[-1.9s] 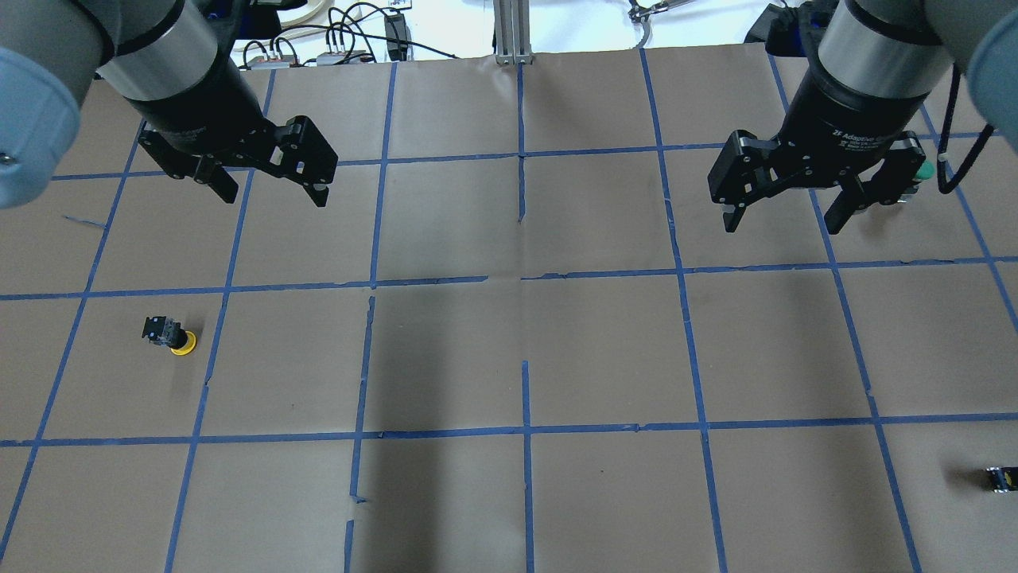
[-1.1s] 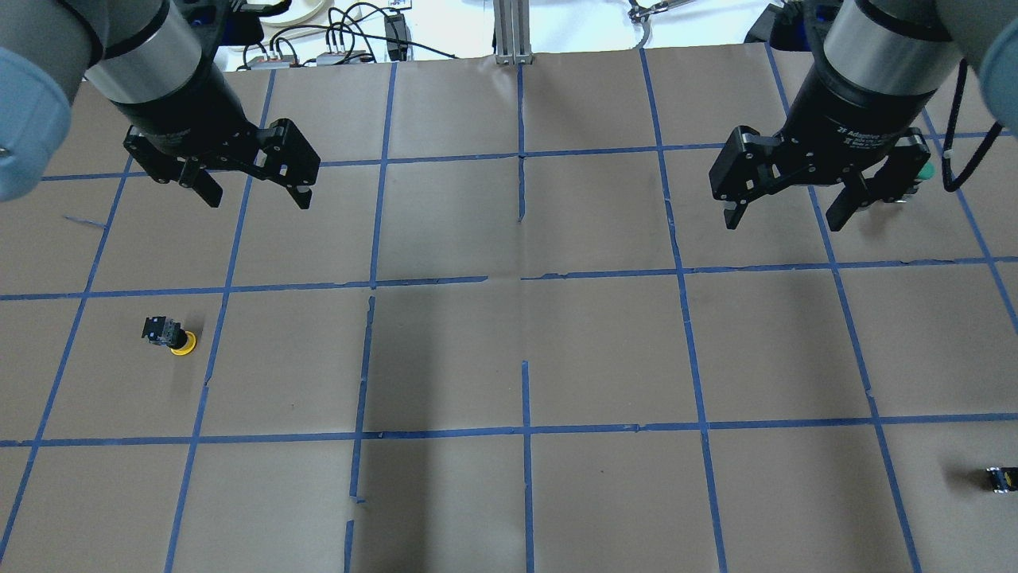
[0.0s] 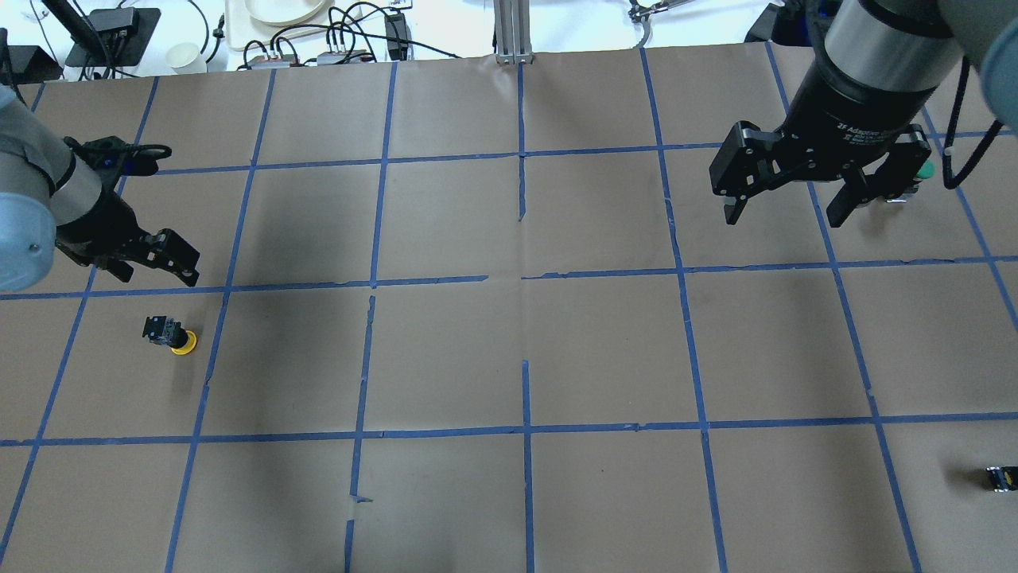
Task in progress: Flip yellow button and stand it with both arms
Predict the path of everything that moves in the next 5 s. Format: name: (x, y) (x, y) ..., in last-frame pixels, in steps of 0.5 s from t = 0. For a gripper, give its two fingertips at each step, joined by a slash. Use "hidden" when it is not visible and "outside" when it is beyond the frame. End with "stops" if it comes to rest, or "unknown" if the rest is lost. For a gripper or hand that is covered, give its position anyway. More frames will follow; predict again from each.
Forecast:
yellow push button: (169, 336) (169, 336) (171, 335) (212, 321) (253, 307) (359, 291) (501, 254) (562, 189) (582, 170) (591, 173) (600, 177)
robot's left gripper: (143, 270)/(201, 274) (133, 306)/(186, 312) (150, 325)/(200, 330) (165, 325)/(191, 328) (196, 299)/(214, 302) (345, 286)/(359, 286) (487, 258)/(497, 252) (541, 198)/(550, 188) (561, 181)/(569, 171) (573, 189)/(582, 179) (574, 189)/(584, 179)
robot's right gripper: (733, 217)/(829, 221) (713, 211)/(808, 226) (691, 202)/(782, 231) (692, 203)/(783, 232) (691, 206)/(782, 235) (689, 192)/(775, 233) (680, 145)/(741, 216) (667, 120)/(705, 207) (647, 108)/(672, 200) (634, 112)/(659, 204) (624, 123)/(650, 212)

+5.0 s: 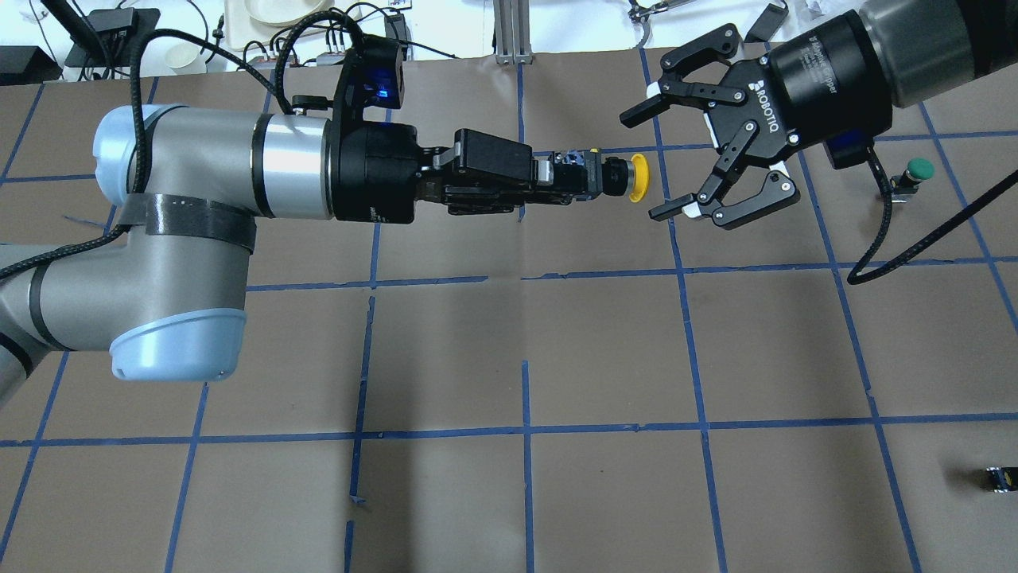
yellow push button: (600, 177) (598, 171) (599, 172) (600, 171) (599, 168) (598, 167) (599, 166) (599, 164) (598, 161) (649, 175) (727, 198)
robot's left gripper: (574, 189)/(584, 179) (574, 189)/(584, 179) (575, 189)/(584, 178) (574, 187)/(584, 176) (574, 183)/(584, 171) (574, 183)/(584, 170) (574, 183)/(584, 171) (574, 183)/(583, 171) (573, 184)/(584, 171) (552, 192)/(577, 156) (522, 169)/(566, 132)
robot's right gripper: (624, 124)/(649, 212) (612, 113)/(631, 192) (612, 117)/(631, 197) (627, 144)/(655, 233) (625, 139)/(653, 228) (616, 125)/(640, 214) (611, 143)/(627, 203) (611, 149)/(621, 190) (610, 144)/(620, 186) (619, 143)/(629, 184) (693, 161)/(711, 198)

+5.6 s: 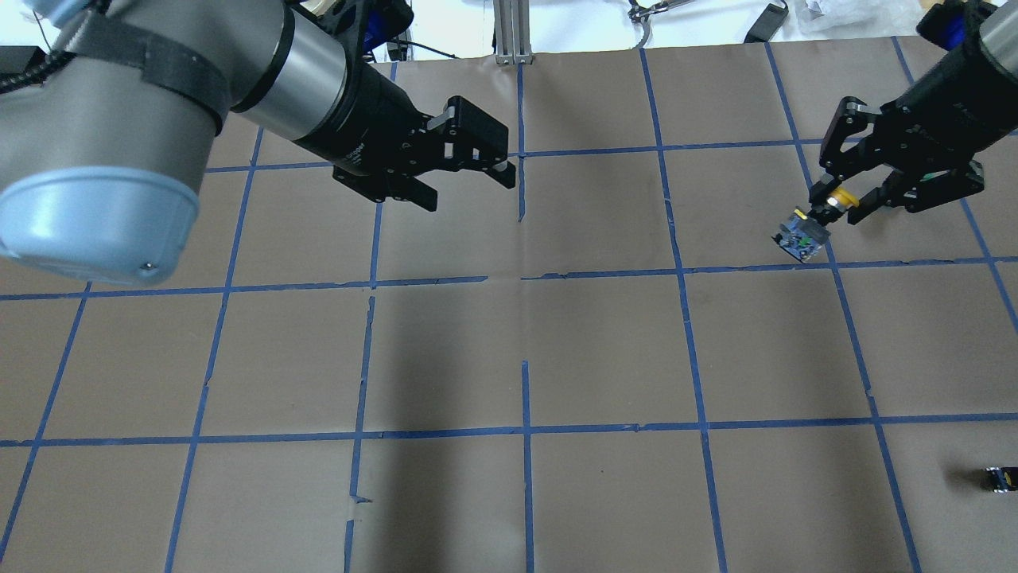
yellow push button: (814, 224) (902, 222) (947, 237) (952, 258) (951, 270) (945, 285) (943, 292) stops
robot's left gripper: (440, 198)/(509, 177) (300, 198)/(383, 192) (241, 196)/(321, 190) stops
robot's right gripper: (818, 198)/(852, 215) (906, 196)/(942, 203) (953, 216)/(989, 220) (962, 240)/(995, 243) (958, 255)/(991, 258) (952, 268)/(985, 270) (950, 276)/(982, 279) (950, 282)/(983, 285) (932, 292)/(988, 298) (932, 287)/(996, 294) (945, 274)/(1016, 283)

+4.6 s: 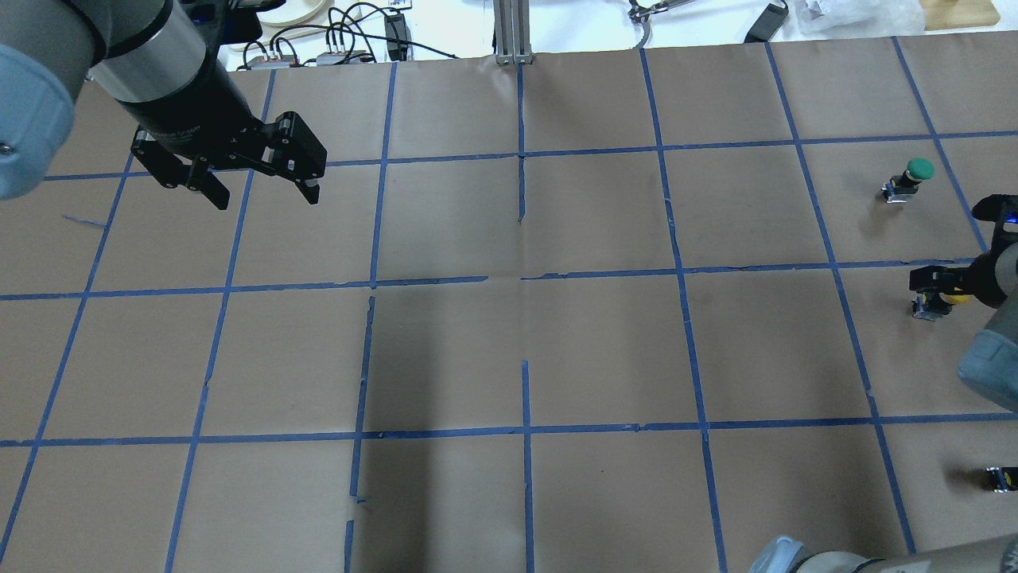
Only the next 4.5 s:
robot's right gripper: (933, 286)/(999, 293) (950, 270)/outside (970, 230)/outside (888, 188)/(970, 204) (776, 227)/(864, 238) (775, 249)/(867, 259) (761, 260)/(853, 269) (743, 253)/(836, 257) (738, 246)/(832, 247) (738, 241)/(832, 242)

